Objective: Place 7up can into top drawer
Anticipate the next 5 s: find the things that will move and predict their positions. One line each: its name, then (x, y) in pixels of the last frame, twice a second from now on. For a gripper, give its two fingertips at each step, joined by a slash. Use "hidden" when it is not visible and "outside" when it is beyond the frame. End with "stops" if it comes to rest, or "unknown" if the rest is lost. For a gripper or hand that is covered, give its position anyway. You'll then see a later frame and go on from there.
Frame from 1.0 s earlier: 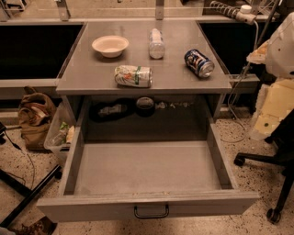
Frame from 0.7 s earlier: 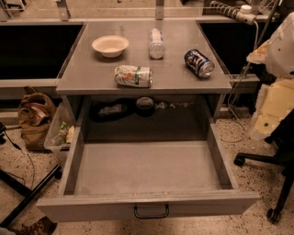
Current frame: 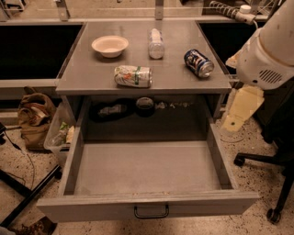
robot gripper with yellow fingers: (226, 133)/(227, 63) (206, 129)/(212, 66) (187, 124)/(198, 70) (175, 112)/(188, 64) (163, 101)/(176, 56) (152, 97)/(165, 55) (145, 97)/(157, 56) (139, 100)/(151, 59) (134, 102)/(145, 62) (131, 101)/(141, 67) (136, 96)/(143, 70)

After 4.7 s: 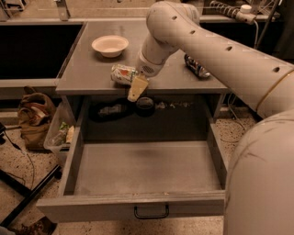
white and green 7up can: (130, 76) (132, 75) (134, 86) (136, 102) (138, 119) (138, 129) (137, 140) (137, 150) (136, 161) stops
robot gripper with yellow fingers: (131, 100)/(141, 69) (138, 94)/(144, 70) (141, 103)/(147, 81) (143, 120)/(150, 98) (145, 137)/(152, 115) (145, 148)/(152, 126) (144, 158)/(151, 137) (144, 168)/(151, 148) (144, 178)/(151, 158) stops

